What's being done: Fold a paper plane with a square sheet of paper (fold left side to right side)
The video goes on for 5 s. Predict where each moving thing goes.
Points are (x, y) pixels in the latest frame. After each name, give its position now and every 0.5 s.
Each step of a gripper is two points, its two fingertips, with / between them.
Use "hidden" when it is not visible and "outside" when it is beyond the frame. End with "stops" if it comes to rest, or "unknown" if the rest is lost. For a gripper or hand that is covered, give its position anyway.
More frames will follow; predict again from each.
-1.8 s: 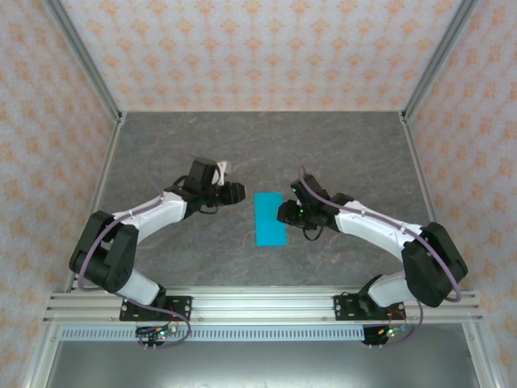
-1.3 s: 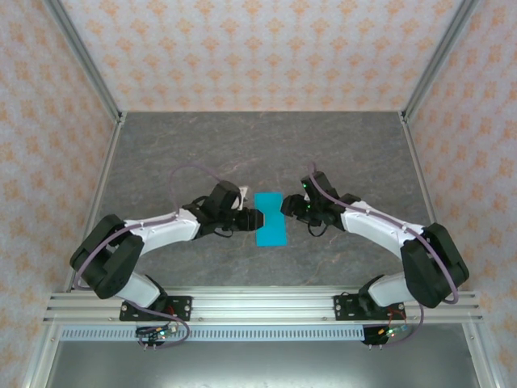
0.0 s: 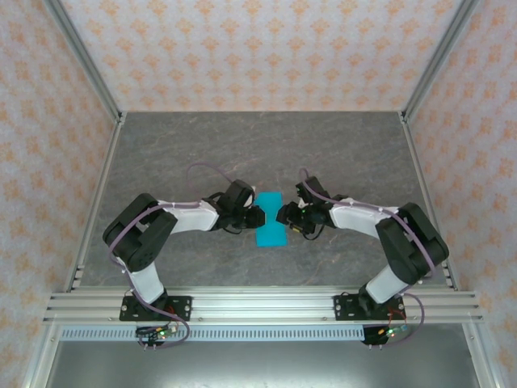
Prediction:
robot's right gripper: (279, 221)/(291, 226) (278, 222)/(288, 227) (276, 224)/(286, 229) (270, 223)/(279, 228) (273, 214)/(283, 218) (280, 229)/(292, 234) (276, 233)/(288, 239) (271, 229)/(283, 235) (274, 233)/(286, 239) stops

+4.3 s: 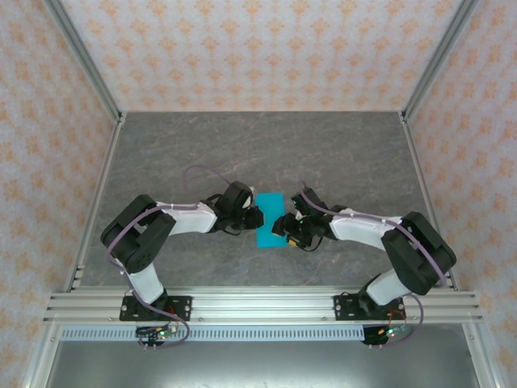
robot's left gripper: (260, 221)/(262, 221) (260, 221)/(262, 221) (259, 220)/(263, 220) (255, 209)/(263, 209) (246, 206)/(256, 207) (245, 206)/(255, 207) (244, 205)/(255, 206) (236, 213)/(248, 216) stops
robot's right gripper: (275, 233)/(287, 240) (277, 234)/(288, 242) (277, 233)/(285, 239) (280, 238)/(286, 242) (279, 234)/(285, 238) (280, 234)/(286, 239) (284, 240)/(286, 241) (282, 233)/(287, 236) (279, 231)/(286, 236) (281, 236)/(288, 241) (281, 236)/(288, 242)

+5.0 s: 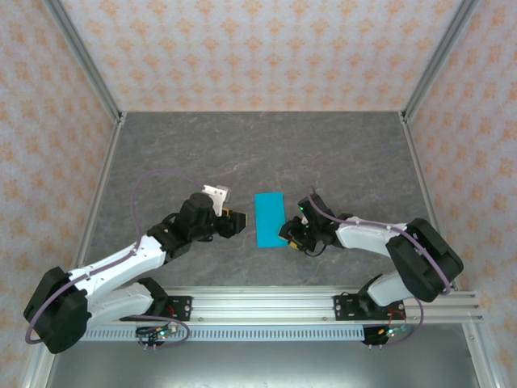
robot's left gripper: (234, 213)/(245, 216) (233, 213)/(245, 217) (233, 213)/(245, 216) (233, 213)/(245, 216) (233, 213)/(245, 216) (233, 212)/(245, 216) (234, 210)/(246, 215) (244, 220)/(255, 228) (273, 236)/(286, 249) (275, 235)/(283, 242) (277, 237)/(277, 238)
robot's right gripper: (281, 236)/(288, 242) (282, 232)/(288, 237) (279, 232)/(286, 237) (279, 232)/(287, 238) (280, 232)/(286, 238) (280, 228)/(286, 234) (275, 223)/(281, 228) (274, 212)/(280, 218) (270, 206)/(275, 212) (270, 209)/(276, 214) (271, 210)/(279, 217)

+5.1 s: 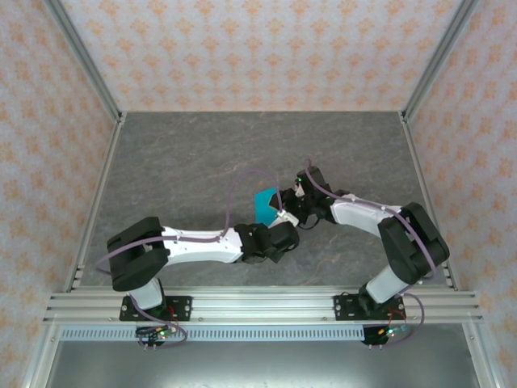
robot's left gripper: (277, 237)/(277, 237) (270, 234)/(270, 234) (266, 231)/(267, 232) (263, 230)/(263, 230) (259, 226)/(259, 226) stops
robot's right gripper: (271, 206)/(281, 214) (288, 177)/(304, 189) (296, 228)/(296, 229) (281, 238)/(281, 238) stops

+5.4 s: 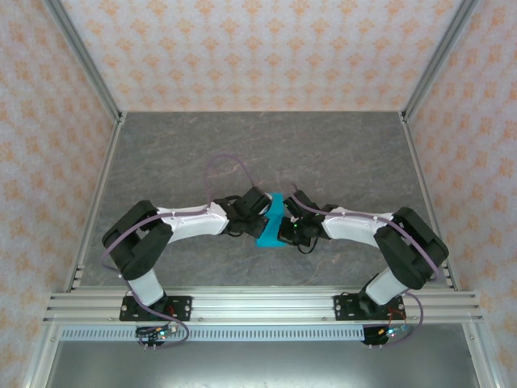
robot's right gripper: (282, 239)/(282, 240) (282, 240)/(282, 240) (282, 240)/(282, 240) (282, 240)/(282, 240) (282, 240)/(282, 240) (282, 240)/(282, 240) (280, 222)/(280, 222) (268, 217)/(268, 217) (270, 223)/(270, 223) (274, 226)/(274, 226) (274, 226)/(274, 226)

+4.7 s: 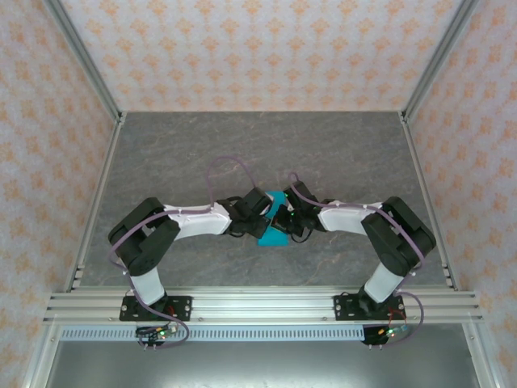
robot's left gripper: (260, 224)/(260, 224) (258, 217)/(263, 219) (267, 236)/(270, 237) (264, 240)/(266, 241) (260, 242)/(262, 243) (252, 245)/(253, 245) (263, 239)/(263, 239) stops

